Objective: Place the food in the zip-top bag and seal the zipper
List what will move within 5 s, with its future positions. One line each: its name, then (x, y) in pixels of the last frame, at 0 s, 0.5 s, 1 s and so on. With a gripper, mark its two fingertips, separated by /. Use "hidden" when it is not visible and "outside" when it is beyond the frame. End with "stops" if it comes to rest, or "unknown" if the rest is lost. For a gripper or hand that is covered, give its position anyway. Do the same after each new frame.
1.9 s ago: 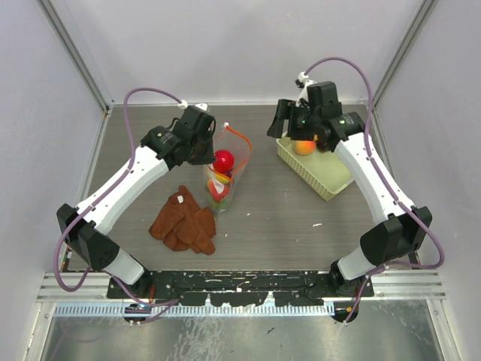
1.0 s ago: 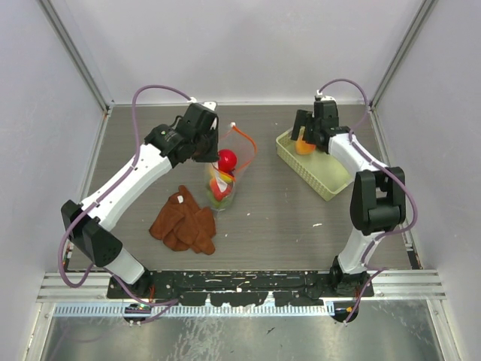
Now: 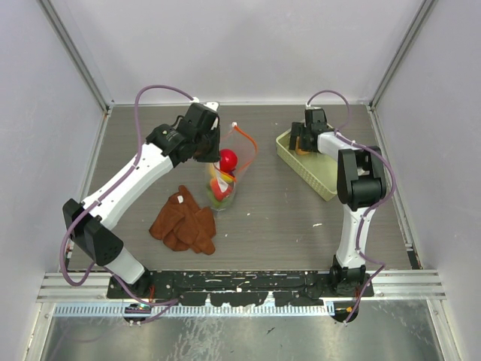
orange peach: (304, 145) (306, 144) (310, 138) (304, 139) (275, 143) (246, 149) (239, 151) (231, 162) (232, 169) (233, 170) (239, 167)
robot's right gripper: (294, 147)/(314, 149) (296, 147)/(315, 149) (298, 139)/(319, 142) (289, 139)/(311, 142) (254, 143)/(276, 141) (224, 151)/(243, 145) (219, 154)/(237, 150) (216, 155)/(238, 151) (236, 146)/(261, 143) (243, 156)/(257, 155) (248, 146)/(249, 145)

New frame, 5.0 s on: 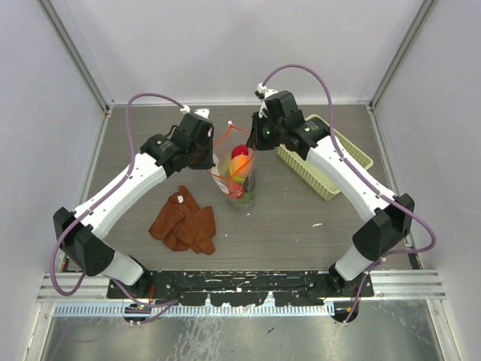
dark plum: hidden hidden hidden (326, 144) (326, 144) (326, 144) (324, 144) (324, 137) (290, 137) (251, 142) (240, 155)
robot's right gripper: (249, 144)/(249, 144) (257, 151)/(258, 151) (258, 144)/(278, 143) (294, 131)/(321, 135) (313, 143)/(338, 148) (317, 144)/(339, 147) (315, 144)/(332, 145) (315, 137)/(332, 140) (276, 134)/(295, 134) (237, 138)/(257, 134) (228, 158)/(246, 153)

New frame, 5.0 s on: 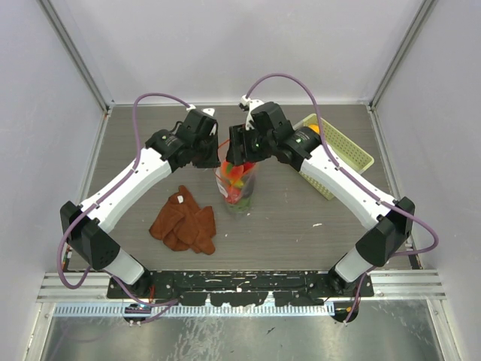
dark plum: (239, 156) (237, 188) stops
small yellow-orange fruit: (313, 132) (313, 132) hidden (313, 132) (313, 132) (314, 131) (315, 129) (315, 131) (317, 134) (306, 132) (280, 136)
robot's right gripper: (228, 159)/(246, 155) (228, 168)/(248, 162) (242, 150)/(265, 146) (289, 137)/(312, 141) (311, 129)/(328, 138) (308, 131)/(320, 144) (311, 124)/(320, 139) (313, 124)/(319, 137) (314, 134)/(322, 146) (312, 126)/(324, 136) (267, 125)/(283, 126)

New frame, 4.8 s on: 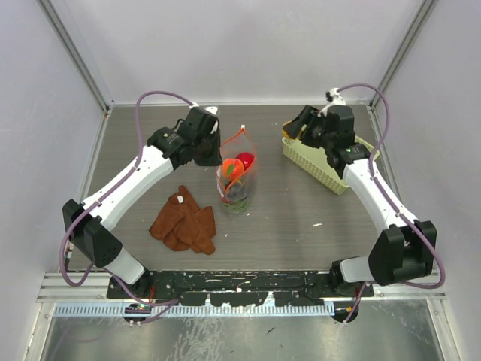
clear zip-top bag with orange zipper: (238, 169) (238, 170) (238, 171) (239, 171) (239, 171) (242, 173) (245, 176) (250, 178) (255, 180) stops
orange peach: (232, 169) (233, 169) (233, 169) (233, 170) (233, 170) (235, 174) (237, 180) (242, 183) stops
dark plum: (234, 189) (235, 190) (235, 191) (236, 191) (237, 192) (244, 191) (252, 190) (262, 190) (272, 191) (269, 191) (267, 190)
small yellow-orange fruit: (290, 130) (267, 143) (244, 156) (246, 165) (249, 174) (251, 173) (254, 171) (260, 173) (267, 177) (264, 178) (262, 178)
robot's left gripper: (220, 162)/(221, 162) (221, 162)/(222, 162) (221, 162)/(222, 162) (221, 163)/(222, 163) (221, 163)/(222, 163) (222, 163)/(223, 163) (234, 169)/(235, 169) (246, 180)/(249, 180) (212, 163)/(232, 160) (205, 154)/(222, 155) (217, 146)/(228, 156)
robot's right gripper: (286, 128)/(300, 133) (246, 133)/(263, 129) (233, 159)/(250, 150) (236, 157)/(256, 148) (246, 146)/(268, 142) (251, 162)/(256, 161) (250, 152)/(250, 152) (255, 154)/(255, 154) (262, 156)/(262, 156) (260, 156)/(260, 156) (256, 157)/(256, 157)

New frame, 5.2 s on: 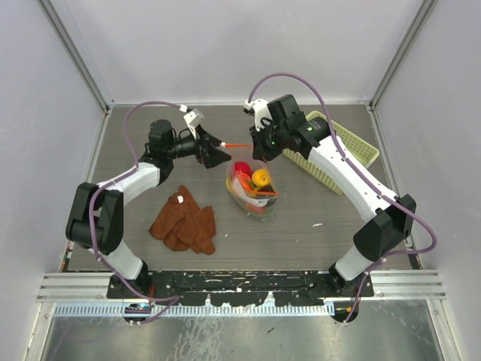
orange peach: (242, 185) (240, 185) (238, 185) (238, 187) (238, 188) (238, 189) (240, 189) (242, 191) (243, 193) stops
small yellow-orange fruit: (261, 178) (258, 175) (254, 173) (253, 171) (251, 171) (250, 171) (252, 173) (255, 174) stops
robot's left gripper: (223, 144)/(231, 156) (229, 152)/(229, 153) (220, 155)/(221, 155) (215, 162)/(216, 162) (214, 164)/(215, 164) (215, 164)/(216, 165) (217, 166)/(218, 167) (224, 168)/(226, 170) (227, 174)/(228, 176) stops
robot's right gripper: (254, 157)/(254, 157) (254, 157)/(254, 157) (249, 161)/(262, 151) (243, 162)/(262, 145) (222, 164)/(233, 138) (218, 169)/(224, 149) (227, 163)/(227, 163) (230, 167)/(230, 166) (232, 170)/(232, 169) (227, 174)/(229, 166) (220, 171)/(222, 162)

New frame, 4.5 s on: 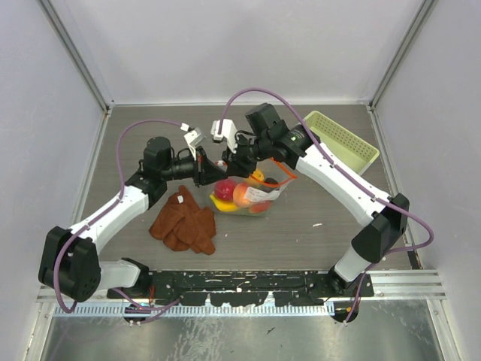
clear zip-top bag with orange zipper: (249, 187) (249, 187) (249, 187) (249, 187) (249, 188) (249, 189) (250, 190) (250, 190) (250, 190) (255, 189) (261, 187)
dark plum: (271, 185) (270, 185) (270, 184) (270, 185) (271, 187) (271, 187) (271, 187) (271, 188) (271, 188) (274, 189) (280, 190)
robot's right gripper: (226, 174)/(228, 165) (220, 171)/(221, 162) (218, 169)/(219, 163) (218, 168)/(219, 165) (221, 169)/(221, 166) (226, 170)/(226, 168) (229, 172)/(229, 169) (227, 173)/(228, 170) (230, 173)/(231, 170) (238, 174)/(238, 171) (252, 173)/(253, 170)

